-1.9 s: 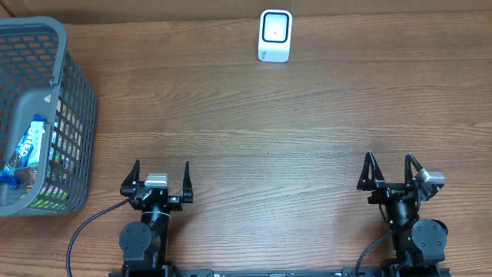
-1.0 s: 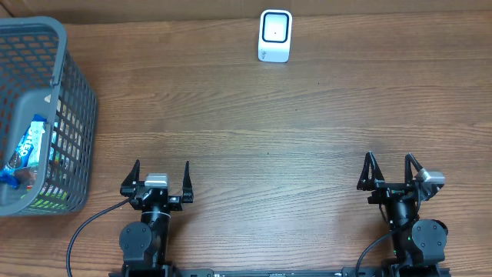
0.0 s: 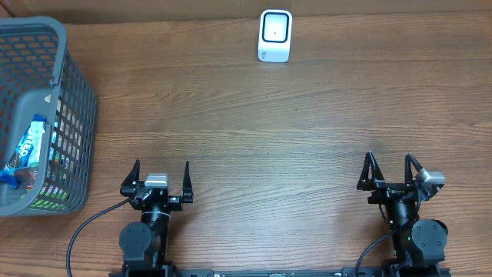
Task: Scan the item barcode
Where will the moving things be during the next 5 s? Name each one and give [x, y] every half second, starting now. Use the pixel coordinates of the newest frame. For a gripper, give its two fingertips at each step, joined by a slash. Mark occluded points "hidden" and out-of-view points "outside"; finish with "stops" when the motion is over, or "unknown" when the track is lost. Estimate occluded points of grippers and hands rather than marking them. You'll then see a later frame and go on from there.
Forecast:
robot's left gripper: [140, 163]/[182, 163] [140, 163]/[182, 163] [140, 163]/[182, 163] [140, 163]/[182, 163] [140, 163]/[182, 163] [136, 160]/[180, 159] [119, 145]/[168, 144] [94, 85]/[152, 86] [35, 48]/[104, 46] outside/[9, 51] outside/[24, 92]
robot's right gripper: [369, 153]/[407, 155] [369, 153]/[407, 155] [369, 153]/[407, 155] [369, 153]/[407, 155] [369, 153]/[407, 155] [367, 154]/[404, 154] [380, 153]/[421, 150] [399, 157]/[446, 151] [375, 101]/[425, 97] [340, 90]/[379, 91] [339, 93]/[377, 95]

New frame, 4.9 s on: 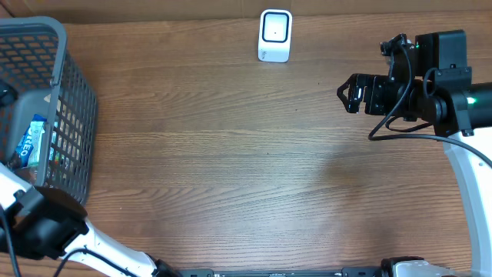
beige and brown snack pouch: [60, 131] [60, 131] [61, 129] [62, 126] [59, 122] [41, 104] [22, 85] [21, 74] [87, 93] [153, 111] [205, 125]
robot's left gripper: outside/[10, 91] [41, 122]/[67, 100] [77, 114]/[78, 114] [46, 94]/[46, 94] [27, 125]/[59, 101] [66, 144]/[87, 129] [57, 113]/[59, 112] [1, 42]/[3, 41] [186, 89]/[187, 88] [186, 127]/[220, 122] [49, 67]/[95, 46]

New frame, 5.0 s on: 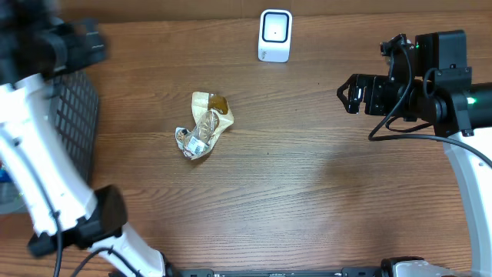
green snack bag: hidden [45, 181] [45, 181] [45, 179] [52, 169] [53, 169] [55, 169] [55, 168] [55, 168] [43, 158] [22, 142]
robot's left gripper: [49, 67]/[95, 46] outside/[9, 119] [16, 181]/[44, 152] [36, 175]/[42, 170] outside outside/[20, 114] [43, 167]/[63, 151] [14, 127]/[14, 127] [10, 155]/[42, 126] [57, 178]/[73, 164] [29, 133]/[29, 133]

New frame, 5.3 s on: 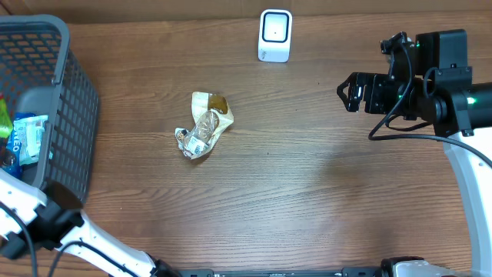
beige and brown snack pouch: [205, 125] [205, 125] [212, 133] [214, 135] stops
green snack bag: [2, 118] [130, 99] [178, 113] [184, 120] stops
light teal packet: [33, 138] [33, 138] [33, 138] [33, 138] [32, 137] [29, 132] [25, 118] [11, 85] [151, 59] [200, 105] [211, 119]
blue Oreo pack: [16, 148] [16, 148] [16, 148] [16, 148] [15, 146] [14, 142] hidden [12, 138] stops
grey plastic basket: [43, 114] [43, 114] [43, 114] [43, 114] [42, 112] [39, 105] stops
robot's left gripper: outside [153, 59]/[155, 59] [177, 117]/[196, 116] [12, 67]/[64, 49] outside [22, 144]/[54, 122] [33, 134]/[34, 133] [7, 87]/[7, 87] [146, 58]/[146, 58] [205, 119]/[216, 119] [73, 34]/[115, 29]
robot's right gripper: [338, 92]/[377, 93] [338, 90]/[377, 91] [338, 90]/[377, 91] [337, 86]/[376, 87] [333, 86]/[370, 86] [333, 90]/[370, 90] [333, 91]/[370, 91] [333, 92]/[370, 93] stops

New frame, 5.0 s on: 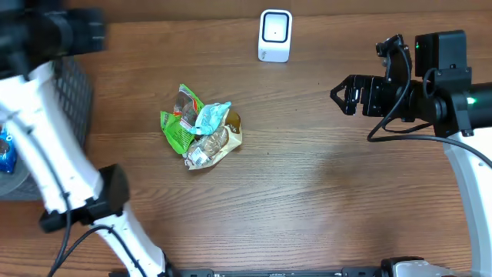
blue Oreo pack: [12, 138] [12, 138] hidden [12, 141] [12, 141] [13, 140] [16, 139] [8, 95] [17, 66] [96, 96] [176, 126]
robot's left gripper: [52, 36]/[96, 28] outside [0, 120]/[41, 109] [1, 144]/[37, 127] [2, 147]/[33, 128] outside/[17, 115] [14, 138]/[23, 135] [37, 100]/[37, 100] [15, 33]/[16, 33] [182, 81]/[183, 81] [197, 128]/[198, 128]

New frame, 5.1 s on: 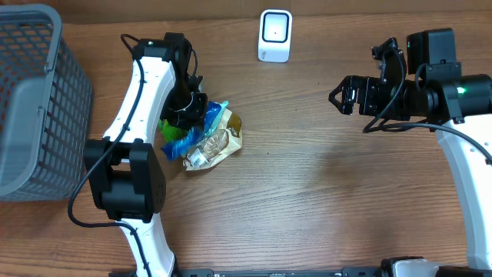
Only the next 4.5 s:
beige and brown snack pouch: [215, 140] [219, 146] [223, 151] [225, 155] [225, 157] [230, 157] [248, 143] [246, 141] [245, 139] [241, 141]
blue Oreo pack: [191, 132] [189, 142] [186, 152] [184, 158] stops
robot's left gripper: [192, 128]/[200, 128] [187, 113]/[207, 112] [146, 39]/[194, 39] [92, 49]/[142, 39] stops
robot's right gripper: [330, 99]/[366, 102] [330, 95]/[366, 98] [302, 99]/[334, 105] [248, 143]/[280, 151] [214, 159]/[245, 164] [237, 171]/[268, 172] [255, 140]/[283, 143] [233, 154]/[260, 162] [240, 135]/[266, 142] [241, 129]/[263, 135]

